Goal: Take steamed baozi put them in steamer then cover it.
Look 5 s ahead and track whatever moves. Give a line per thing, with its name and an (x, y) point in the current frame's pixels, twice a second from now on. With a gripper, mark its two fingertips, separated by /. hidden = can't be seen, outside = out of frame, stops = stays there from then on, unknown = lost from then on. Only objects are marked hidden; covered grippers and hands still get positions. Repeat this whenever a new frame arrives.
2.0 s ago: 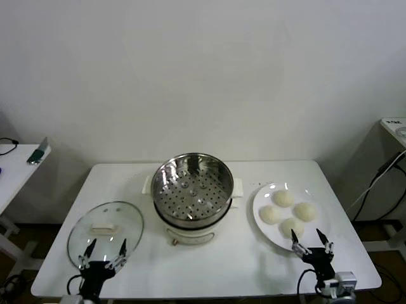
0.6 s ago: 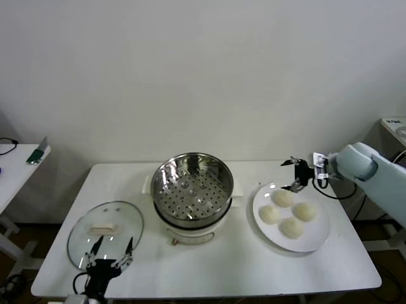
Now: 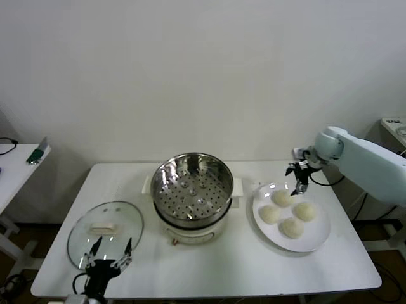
white baozi: (284, 198) (283, 198) (282, 197) (269, 183) (239, 151) (204, 164) (195, 172) stops
robot's left gripper: (103, 235)/(132, 236) (104, 237)/(133, 237) (104, 236)/(133, 237) (105, 236)/(134, 237) (106, 232)/(135, 233) (105, 230)/(134, 231) (106, 230)/(135, 231) (106, 229)/(134, 230) (108, 228)/(137, 229) (110, 225)/(138, 226) (106, 227)/(135, 228)
robot's right gripper: (287, 179)/(292, 199) (286, 188)/(291, 206) (285, 191)/(288, 206) (275, 173)/(281, 188) (222, 146)/(238, 158) (196, 163)/(214, 166) (188, 170)/(206, 172) (185, 174)/(207, 176) (207, 150)/(230, 159) (271, 166)/(284, 187) (278, 196)/(283, 218)

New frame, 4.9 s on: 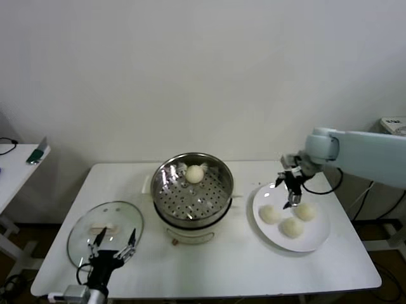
white baozi: (270, 214) (270, 214) (268, 211) (254, 182) (213, 155) (185, 179) (174, 188) stops
robot's right gripper: (279, 193)/(286, 214) (274, 204)/(277, 224) (272, 207)/(274, 222) (265, 163)/(268, 179) (207, 152)/(210, 171) (181, 177)/(185, 195) (176, 180)/(178, 198) (186, 166)/(190, 187) (258, 169)/(265, 192) (292, 196)/(298, 219) (294, 212)/(299, 234)

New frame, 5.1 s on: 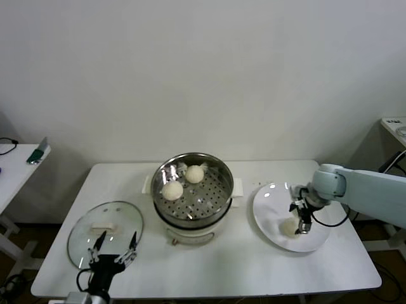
white baozi: (292, 227) (292, 227) (289, 207) (248, 168) (206, 180) (195, 194) (191, 205) stops
robot's left gripper: (107, 229)/(137, 230) (108, 228)/(138, 229) (110, 227)/(139, 227) (108, 225)/(138, 226) (105, 225)/(134, 226) (103, 226)/(133, 226) (103, 226)/(133, 226) (103, 224)/(133, 224) (103, 222)/(133, 222) (102, 226)/(132, 226) (103, 228)/(133, 228)
robot's right gripper: (293, 214)/(298, 237) (292, 220)/(296, 238) (286, 200)/(293, 216) (237, 155)/(252, 169) (193, 182)/(212, 189) (187, 204)/(206, 208) (181, 206)/(206, 211) (219, 172)/(241, 186) (300, 173)/(313, 195) (315, 195)/(322, 216) (307, 202)/(313, 222)

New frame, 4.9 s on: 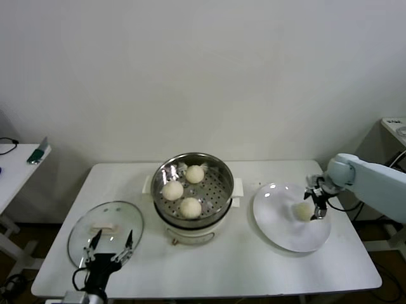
white baozi: (306, 212) (305, 208) (294, 183) (241, 159) (211, 177) (211, 189) stops
robot's left gripper: (103, 228)/(133, 228) (104, 227)/(133, 227) (104, 225)/(134, 226) (103, 222)/(133, 223) (102, 222)/(132, 223) (102, 221)/(132, 222) (102, 220)/(132, 220) (100, 219)/(131, 219) (101, 214)/(131, 216) (97, 207)/(128, 211) (82, 205)/(115, 211)
robot's right gripper: (308, 201)/(314, 222) (307, 205)/(312, 220) (291, 174)/(296, 189) (233, 151)/(238, 169) (214, 174)/(219, 190) (214, 183)/(219, 199) (211, 179)/(218, 200) (203, 161)/(206, 184) (227, 115)/(214, 134) (286, 135)/(265, 144) (309, 189)/(286, 194)

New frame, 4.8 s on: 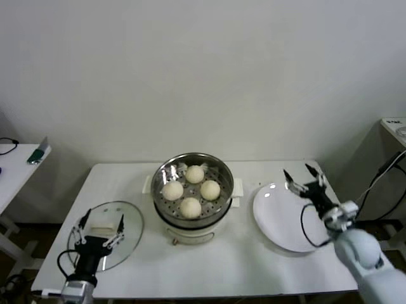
glass lid with white handle: (105, 236) (105, 236) (105, 236) (105, 236) (105, 236) (104, 236) (99, 226) (89, 203) (119, 183) (161, 178) (187, 180)
robot's left gripper: (92, 207)/(124, 213) (75, 207)/(105, 216) (91, 219)/(106, 231) (96, 218)/(105, 230) (96, 211)/(103, 224) (100, 214)/(104, 221) (100, 212)/(100, 213) (84, 183)/(85, 184) (107, 158)/(108, 159) (155, 153)/(156, 155) (185, 156)/(186, 158)
robot's right gripper: (305, 170)/(283, 176) (311, 207)/(288, 210) (315, 222)/(291, 223) (319, 227)/(294, 227) (322, 229)/(297, 229) (323, 229)/(297, 229) (323, 227)/(297, 227) (322, 226)/(296, 226) (320, 222)/(294, 222) (320, 220)/(294, 219) (322, 218)/(296, 218)

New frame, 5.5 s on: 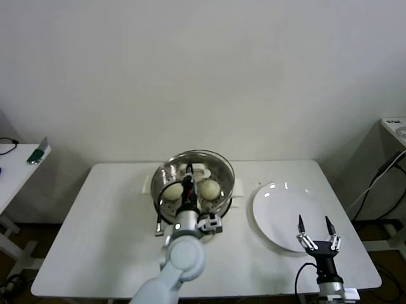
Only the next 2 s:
robot's left gripper: (191, 161)/(191, 162) (190, 164)/(190, 166) (190, 164)/(191, 167) (185, 159)/(191, 174) (154, 157)/(173, 174)

